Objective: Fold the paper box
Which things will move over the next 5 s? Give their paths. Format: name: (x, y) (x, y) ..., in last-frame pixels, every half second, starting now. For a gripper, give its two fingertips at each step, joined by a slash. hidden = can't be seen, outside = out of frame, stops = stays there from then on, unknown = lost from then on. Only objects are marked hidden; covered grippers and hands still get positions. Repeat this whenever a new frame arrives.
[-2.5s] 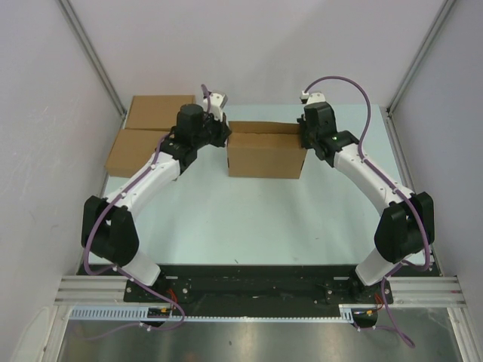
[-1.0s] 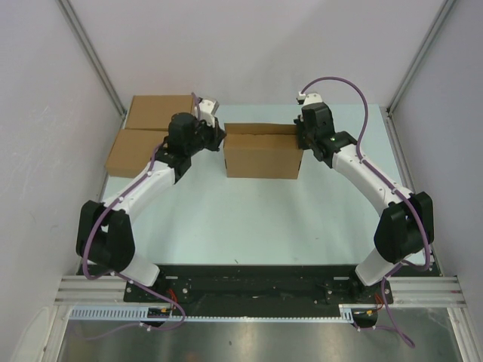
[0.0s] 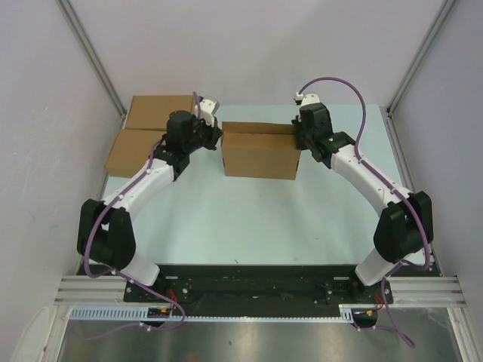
robot's left gripper: (223, 132)/(223, 132) (223, 133)/(223, 133) (222, 137)/(222, 137) (223, 136)/(223, 136) (224, 136)/(224, 136) (224, 137)/(224, 137) (224, 141)/(225, 141) (223, 145)/(225, 145) (223, 145)/(229, 147) (223, 137)/(226, 138) (223, 138)/(223, 138)

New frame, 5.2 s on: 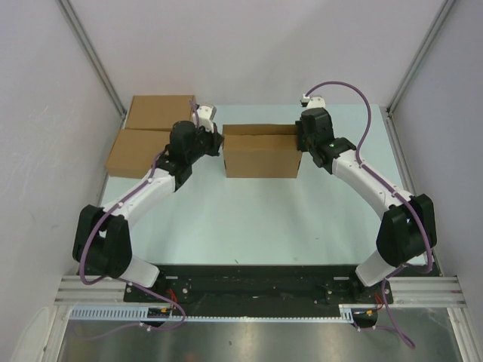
robot's right gripper: (302, 139)/(302, 139) (303, 139)/(303, 139) (304, 139)/(304, 139) (304, 139)/(304, 139) (304, 140)/(304, 140) (304, 141)/(304, 141) (302, 144)/(307, 144) (304, 146)/(311, 146) (308, 139)/(313, 139) (304, 137)/(310, 137) (305, 138)/(306, 138)

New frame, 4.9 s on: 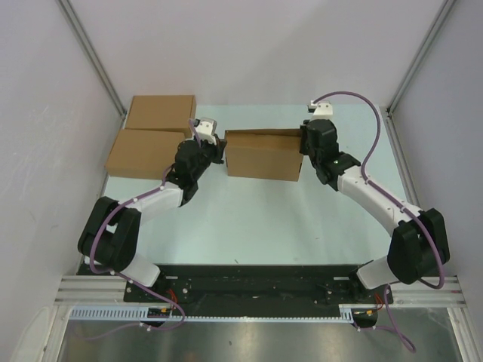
robot's left gripper: (226, 142)/(226, 142) (227, 142)/(227, 142) (227, 142)/(227, 142) (227, 142)/(227, 142) (227, 142)/(227, 142) (227, 142)/(227, 142) (227, 141)/(227, 141) (227, 141)/(227, 141) (217, 148)/(224, 150) (204, 148)/(216, 148) (212, 125)/(220, 124)
robot's right gripper: (305, 137)/(308, 137) (306, 138)/(306, 138) (306, 139)/(306, 139) (306, 142)/(306, 142) (306, 144)/(306, 144) (306, 152)/(323, 153) (304, 126)/(315, 126) (288, 131)/(295, 131) stops

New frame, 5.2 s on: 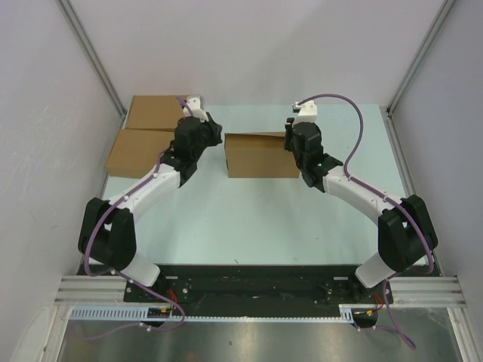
robot's left gripper: (218, 126)/(219, 126) (215, 127)/(225, 123) (224, 132)/(228, 130) stops
robot's right gripper: (288, 131)/(293, 131) (288, 131)/(293, 131) (288, 131)/(293, 131) (288, 132)/(294, 132) (288, 136)/(294, 135) (288, 137)/(295, 137) (294, 135)/(307, 135) (315, 127)/(326, 132) (300, 135)/(308, 140) (302, 134)/(306, 137) (304, 135)/(307, 137)

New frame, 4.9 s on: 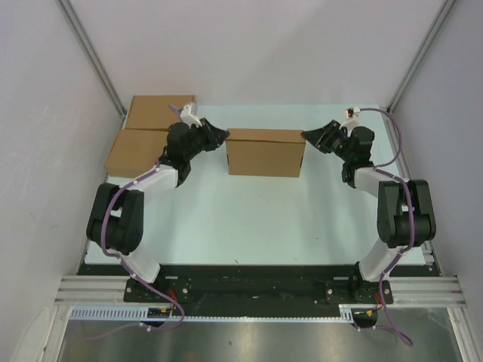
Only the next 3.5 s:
brown cardboard box: (266, 152) (266, 152) (266, 153) (266, 152) (266, 152) (265, 156) (262, 165) (256, 179)
robot's left gripper: (225, 135)/(227, 134) (221, 138)/(228, 136) (225, 139)/(227, 138) (226, 139)/(228, 138) (225, 139)/(228, 138) (222, 144)/(227, 143) (221, 178)/(227, 176) (214, 212)/(221, 209)
robot's right gripper: (304, 135)/(307, 137) (304, 136)/(307, 137) (304, 138)/(306, 139) (304, 137)/(308, 139) (304, 135)/(309, 138) (302, 139)/(308, 142) (294, 169)/(301, 170) (290, 209)/(300, 211)

